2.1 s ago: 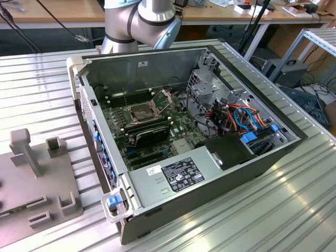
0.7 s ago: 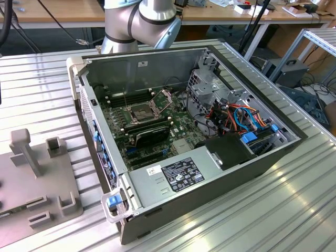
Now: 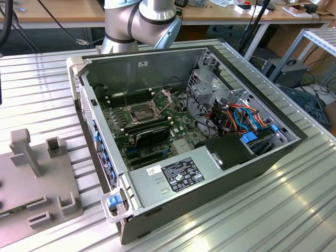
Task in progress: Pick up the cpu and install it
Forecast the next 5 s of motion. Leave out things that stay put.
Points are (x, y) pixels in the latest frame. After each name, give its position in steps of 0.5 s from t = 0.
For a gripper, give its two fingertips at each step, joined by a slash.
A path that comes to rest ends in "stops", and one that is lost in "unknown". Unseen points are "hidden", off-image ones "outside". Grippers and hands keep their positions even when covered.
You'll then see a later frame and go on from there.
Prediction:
square silver CPU chip: hidden hidden hidden hidden hidden (11, 120) (26, 117) (39, 114) (51, 112) (64, 110) (75, 108)
gripper: outside outside outside (6, 124)/outside (17, 121)/outside (28, 119)/outside (43, 116)/(10, 123) (57, 113)/(26, 119) (68, 111)/(38, 117) (80, 108)/(52, 114) (90, 106)/(62, 112)

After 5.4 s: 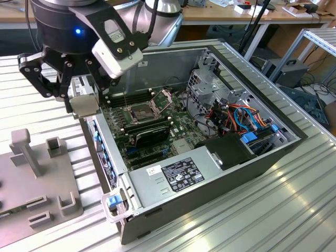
square silver CPU chip: (85, 106) (94, 104) (104, 102) (115, 100) (126, 98) (131, 97) (134, 96) (141, 95) (151, 93) (158, 92) (160, 91)
gripper: (98, 104)/(72, 110) (108, 102)/(83, 107) (116, 100)/(92, 106) (128, 98)/(105, 103) (137, 96)/(114, 101) (145, 94)/(123, 99) (145, 94)/(124, 99) (148, 94)/(127, 98) (159, 91)/(139, 96) (166, 90)/(147, 94) (168, 90)/(148, 94)

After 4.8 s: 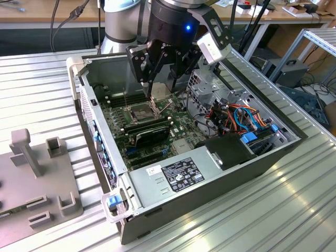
square silver CPU chip: (160, 91) (161, 92) (162, 92) (164, 92) (165, 92) (167, 91) (168, 91) (166, 90) (165, 90) (163, 89) (161, 88)
gripper: (168, 90)/(148, 94) (168, 90)/(149, 94) (170, 90)/(151, 94) (170, 90)/(151, 94) (171, 90)/(152, 94) (174, 90)/(155, 94) (174, 90)/(156, 94) (173, 87)/(154, 91) (169, 86)/(151, 90) stops

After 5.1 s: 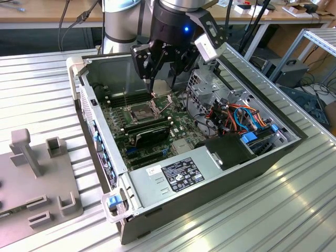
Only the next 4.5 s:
square silver CPU chip: (161, 88) (160, 88) (160, 88) (159, 88) (158, 88) (154, 84) (150, 81) (149, 81) (148, 83) (148, 87)
gripper: (168, 86)/(150, 90) (168, 88)/(150, 92) (167, 88)/(150, 92) (167, 88)/(150, 92) (165, 86)/(148, 90) (160, 82)/(143, 85) (157, 79)/(140, 82) (155, 79)/(139, 82) (155, 81)/(139, 84) (154, 85)/(138, 88)

